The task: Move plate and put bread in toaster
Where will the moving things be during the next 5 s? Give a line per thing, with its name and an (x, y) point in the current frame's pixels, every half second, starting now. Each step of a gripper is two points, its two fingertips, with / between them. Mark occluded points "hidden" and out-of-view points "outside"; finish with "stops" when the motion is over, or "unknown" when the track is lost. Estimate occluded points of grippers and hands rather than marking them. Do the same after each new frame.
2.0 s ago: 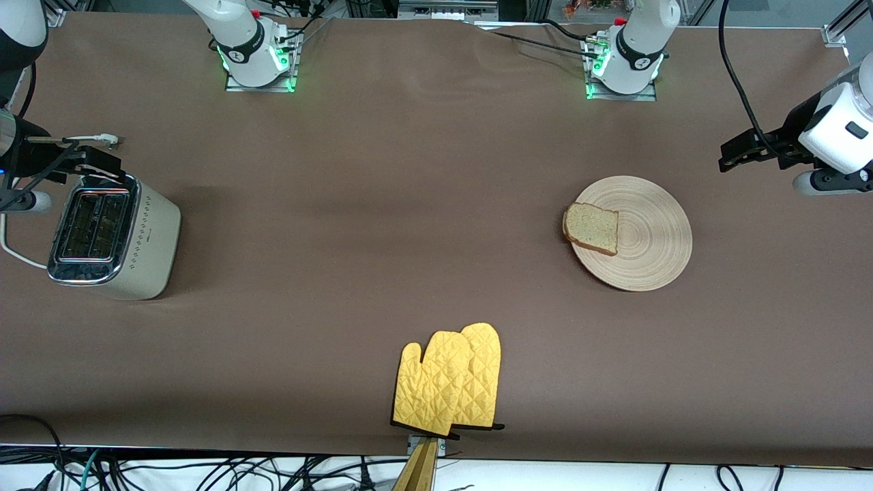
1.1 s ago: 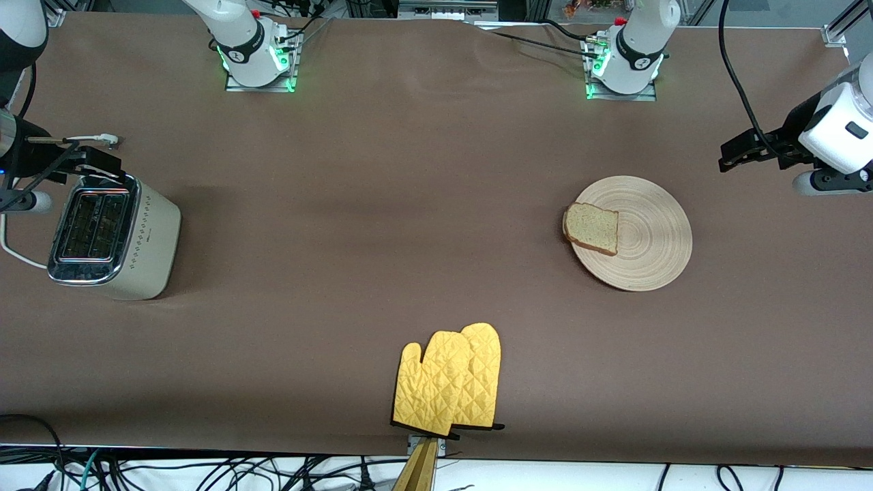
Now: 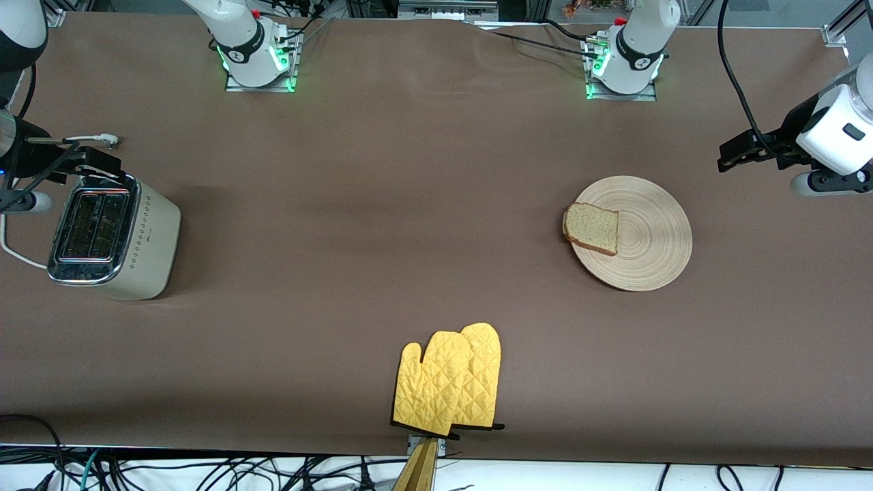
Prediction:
robot's left gripper: (722, 166)/(776, 163) (722, 166)/(776, 163) (722, 166)/(776, 163) (722, 166)/(775, 163) (726, 183)/(777, 179) (729, 208)/(776, 205) (730, 223)/(770, 223) (724, 232)/(755, 236) (709, 241)/(732, 247) (693, 241)/(711, 247) (682, 233)/(696, 239)

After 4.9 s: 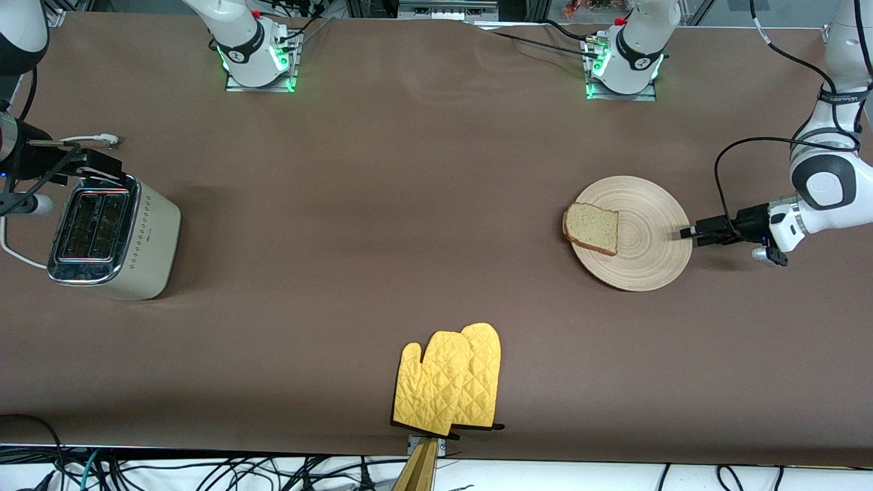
round wooden plate: (630, 233) (630, 233) (630, 233) (627, 233) (624, 233) (621, 233) (619, 233) (602, 238) (554, 236) (481, 236) (424, 238)
slice of bread: (592, 228) (592, 228) (592, 228) (589, 229) (585, 229) (580, 230) (577, 230) (559, 235) (512, 229) (442, 229) (387, 235)
robot's left gripper: (682, 235)/(697, 241) (678, 227)/(688, 232) (671, 225)/(679, 231) (665, 225)/(670, 229) (661, 225)/(664, 228) (660, 227)/(661, 228) (660, 226)/(660, 227) (645, 231)/(645, 232) (602, 231)/(603, 233) (522, 235)/(523, 236) (463, 227)/(464, 228)

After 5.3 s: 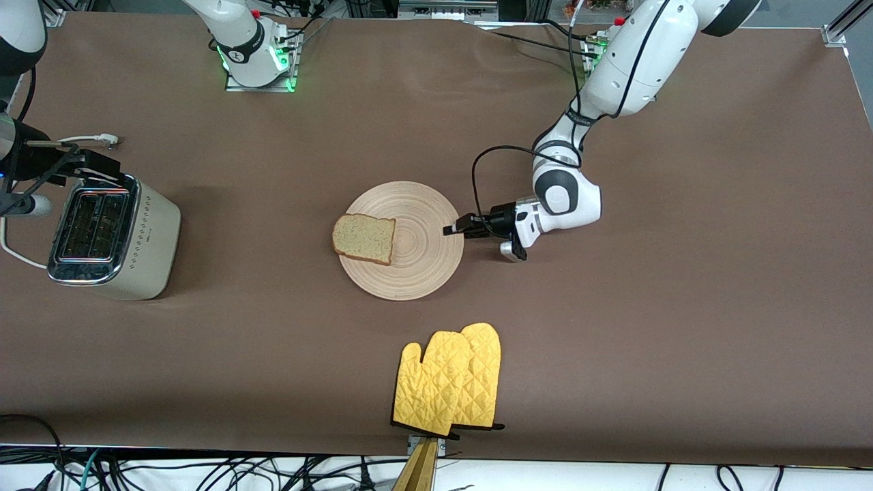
robot's left gripper: (444, 231)/(446, 232) (442, 238)/(446, 240) (470, 251)/(479, 256) (576, 261)/(592, 275) (641, 254)/(667, 264) (672, 227)/(710, 225) (724, 181)/(774, 175) (746, 162)/(799, 156) (748, 156)/(802, 149) (738, 154)/(792, 149) (736, 153)/(789, 149)
robot's right gripper: (67, 180)/(120, 180) (67, 180)/(120, 180) (67, 180)/(120, 180) (66, 181)/(120, 181) (69, 183)/(121, 188) (91, 190)/(141, 195) (138, 205)/(186, 205) (194, 229)/(237, 228) (253, 249)/(293, 249) (285, 251)/(322, 251) (308, 244)/(344, 246)

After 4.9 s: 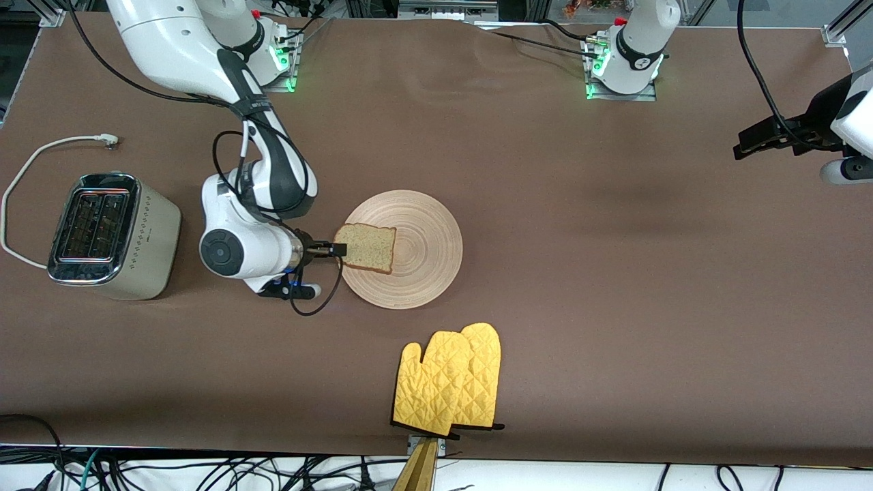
slice of bread: (366, 247) (366, 247) (366, 247) (366, 247) (366, 248) (367, 248) (327, 240) (286, 231) (245, 222) (163, 204) (104, 191)
robot's left gripper: (738, 153)/(791, 149) (736, 153)/(789, 149) (734, 153)/(787, 149) (740, 154)/(792, 150) (750, 155)/(803, 149) (749, 157)/(801, 151) (752, 159)/(805, 153) stops
robot's right gripper: (304, 245)/(340, 247) (311, 242)/(346, 245) (317, 242)/(343, 243) (323, 242)/(339, 243) (329, 242)/(336, 242) (335, 241)/(335, 241) (322, 254)/(323, 254) (286, 234)/(287, 234) (212, 202)/(213, 202) (124, 183)/(124, 184) (59, 169)/(60, 169)

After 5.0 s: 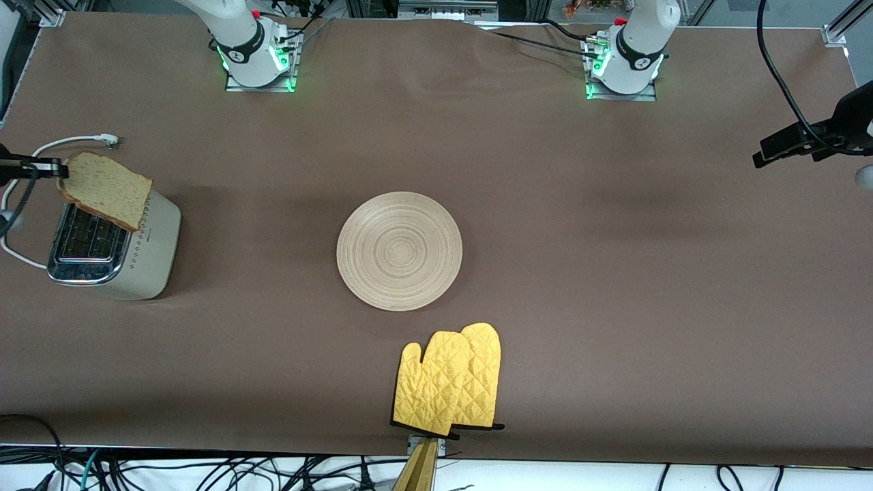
slice of bread: (106, 191) (74, 192) (62, 201) (63, 205) (75, 213) (87, 222) (89, 226) (93, 228) stops
robot's right gripper: (63, 170)/(64, 170) (27, 175)/(27, 175) (17, 186)/(18, 186) (25, 192)/(26, 192) (37, 199)/(38, 199) (61, 211)/(62, 211) (61, 217)/(61, 217) (80, 230)/(81, 230) (92, 235)/(92, 235) (78, 238)/(101, 238) (29, 233)/(80, 232)

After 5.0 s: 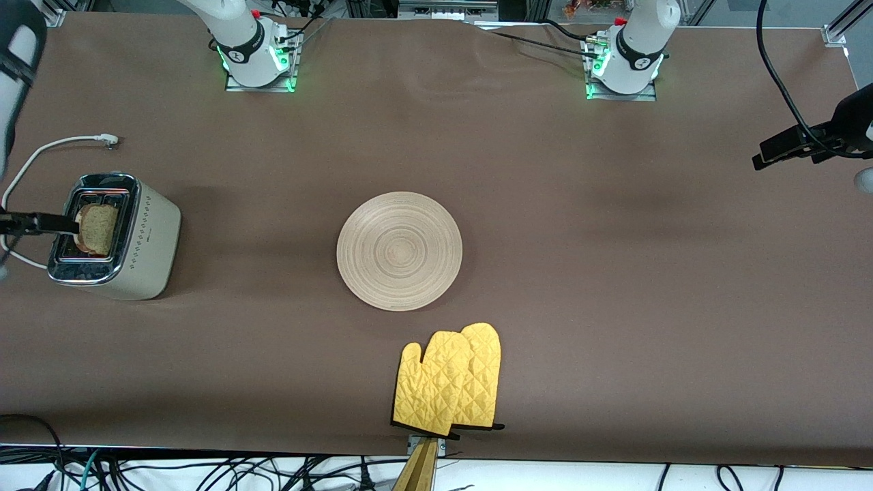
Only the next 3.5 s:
robot's right gripper: (26, 229)/(77, 228) (52, 212)/(103, 206) (104, 210)/(155, 204) (116, 197)/(165, 186) (82, 193)/(135, 185) (45, 187)/(102, 182) (62, 182)/(117, 181) (68, 178)/(122, 177)

